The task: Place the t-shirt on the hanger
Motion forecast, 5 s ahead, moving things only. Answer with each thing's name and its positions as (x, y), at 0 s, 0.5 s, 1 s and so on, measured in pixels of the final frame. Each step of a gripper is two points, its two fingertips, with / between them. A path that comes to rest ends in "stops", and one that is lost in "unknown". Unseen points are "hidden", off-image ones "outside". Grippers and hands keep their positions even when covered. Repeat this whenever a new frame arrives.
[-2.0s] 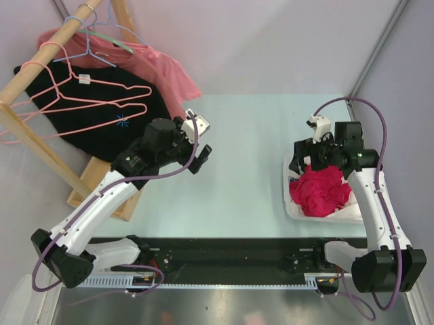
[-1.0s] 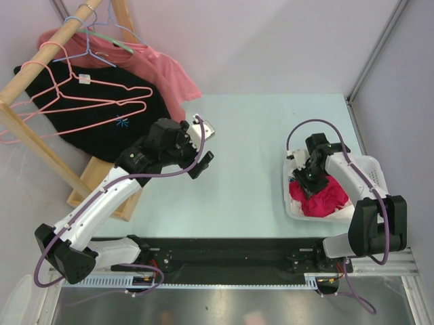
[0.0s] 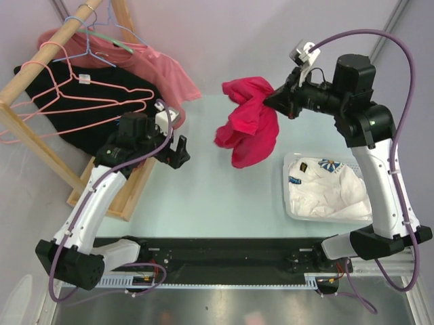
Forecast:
red t-shirt: (249, 122) (239, 150) (230, 179) (229, 184) (228, 186) (227, 188) (226, 189) (226, 188) (229, 184) stops
robot's left gripper: (170, 144)/(189, 157) (176, 166)/(188, 186) (194, 185)/(198, 206) (206, 210)/(206, 210) (231, 192)/(230, 217) (200, 175)/(202, 197) (199, 170)/(199, 173) (201, 170)/(201, 170) (193, 155)/(193, 155) (199, 174)/(201, 186) (198, 187)/(196, 200)
robot's right gripper: (264, 99)/(264, 99) (257, 151)/(269, 147) (241, 180)/(251, 173) (236, 183)/(236, 183) (215, 169)/(220, 167) (233, 206)/(241, 200) (239, 207)/(243, 204) (242, 204)/(242, 204) (251, 149)/(251, 149) (265, 174)/(265, 174) (266, 176)/(266, 176)

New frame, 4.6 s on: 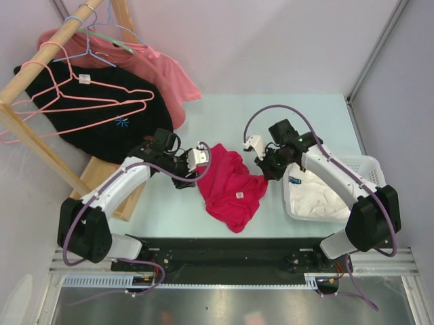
red t-shirt: (231, 187) (230, 185) (229, 183) (224, 172) (219, 162) (222, 171) (226, 188) stops
robot's left gripper: (194, 173)/(196, 186) (202, 186)/(199, 200) (206, 187)/(206, 187) (178, 106)/(178, 106) (159, 116)/(159, 116) (173, 187)/(173, 187) (169, 208)/(169, 208) (174, 190)/(177, 195) (173, 170)/(181, 191) (166, 164)/(181, 189) (171, 174)/(185, 200)
robot's right gripper: (266, 178)/(266, 178) (266, 176)/(266, 176) (269, 171)/(269, 171) (287, 99)/(287, 99) (290, 107)/(290, 107) (272, 180)/(272, 180) (260, 194)/(260, 194) (264, 181)/(264, 181) (255, 172)/(265, 155) (208, 104)/(221, 82) (161, 102)/(169, 88)

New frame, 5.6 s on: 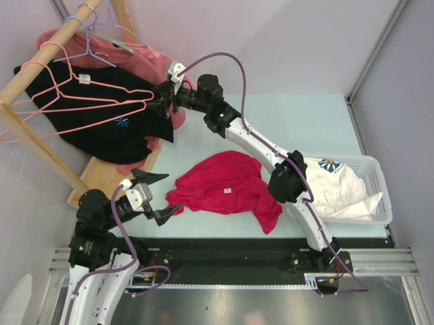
pink hanger: (81, 93) (78, 95) (78, 89) (83, 62) (118, 70) (194, 104) (226, 134) (220, 166) (222, 184) (227, 186) (238, 182)
robot's left gripper: (170, 175)/(184, 201) (170, 175)/(184, 201) (170, 175)/(184, 201) (170, 175)/(184, 201) (174, 175)/(186, 200) (180, 170)/(191, 197) (189, 149)/(199, 172) (201, 167)/(205, 181) (206, 183)/(206, 183) (209, 185)/(209, 185) (206, 182)/(209, 196)
robot's right gripper: (147, 104)/(153, 90) (144, 103)/(144, 103) (145, 96)/(145, 96) (147, 86)/(147, 86) (182, 82)/(182, 82) (249, 115)/(249, 115) (287, 160)/(287, 160) (276, 179)/(276, 179) (256, 177)/(264, 157) (221, 176)/(224, 165) (218, 175)/(218, 175)

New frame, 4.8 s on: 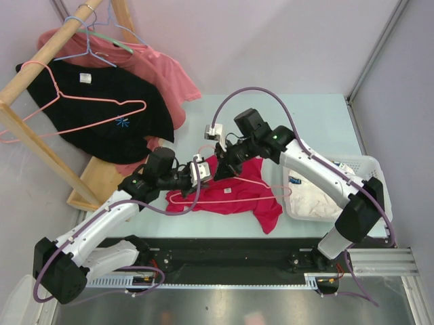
pink hanger: (227, 186) (264, 173) (263, 173) (260, 176) (258, 177) (253, 179) (251, 178) (248, 177) (237, 177) (222, 181) (223, 180)
robot's left gripper: (209, 185)/(209, 187) (198, 180)/(200, 197) (201, 183)/(201, 197) (204, 171)/(202, 185) (199, 189)/(199, 189) (199, 181)/(196, 191) (200, 180)/(197, 193) (198, 184)/(198, 185) (200, 179)/(200, 181) (197, 179)/(197, 187) (182, 185)/(182, 196)
robot's right gripper: (214, 178)/(214, 178) (250, 167)/(250, 167) (251, 171)/(251, 171) (247, 174)/(247, 173) (246, 174)/(246, 174) (242, 175)/(242, 175) (238, 171)/(238, 171) (238, 170)/(238, 169) (225, 170)/(225, 169) (209, 177)/(209, 177) (212, 175)/(212, 174)

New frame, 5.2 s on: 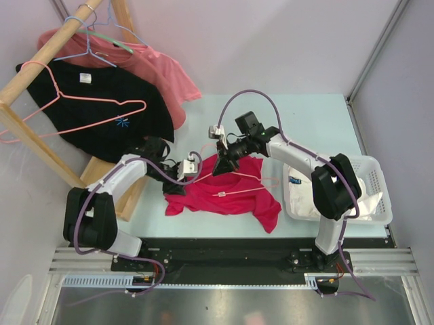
pink hanger: (224, 180) (222, 181) (221, 186) (222, 199) (221, 200) (212, 189) (209, 181) (217, 182) (225, 179) (226, 175) (227, 168)
robot's left gripper: (186, 190)/(186, 195) (201, 187)/(201, 188) (205, 186)/(205, 186) (203, 195)/(203, 195) (203, 195)/(203, 195) (193, 184)/(193, 184) (188, 181)/(188, 181) (206, 183)/(206, 183) (212, 179)/(212, 179) (209, 179)/(209, 179) (184, 173)/(185, 177)
robot's right gripper: (212, 175)/(212, 174) (209, 177)/(209, 177) (210, 183)/(209, 171) (230, 172)/(238, 162) (236, 189)/(242, 183) (253, 184)/(253, 184) (263, 175)/(263, 175) (253, 177)/(254, 177) (243, 178)/(245, 168) (228, 177)/(228, 177) (237, 166)/(237, 166)

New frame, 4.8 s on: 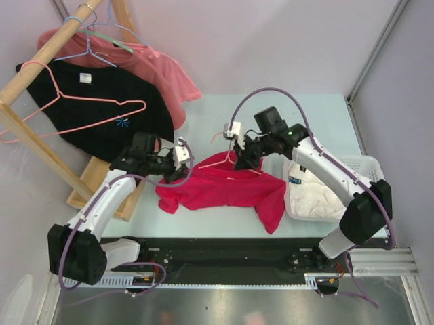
red t-shirt: (225, 186) (225, 184) (220, 174) (217, 175) (213, 173) (209, 167) (204, 160) (199, 153) (192, 151) (164, 139) (133, 124)
pink hanger: (227, 171) (227, 165) (219, 148) (202, 152) (197, 150) (191, 139) (185, 120) (174, 108) (156, 105) (127, 86) (97, 65)
robot's left gripper: (190, 173)/(191, 175) (180, 151)/(188, 164) (187, 158)/(197, 168) (219, 174)/(228, 181) (219, 172)/(226, 174) (217, 173)/(217, 173) (214, 143)/(214, 143) (209, 115)/(209, 115) (193, 120)/(193, 120) (175, 86)/(175, 86) (145, 62)/(145, 62)
robot's right gripper: (234, 168)/(234, 168) (234, 164)/(234, 164) (226, 152)/(226, 152) (204, 156)/(204, 156) (197, 155)/(197, 155) (185, 152)/(194, 147) (211, 119)/(231, 113) (240, 105)/(262, 100) (244, 110)/(265, 104) (241, 113)/(263, 106) (243, 116)/(264, 109)

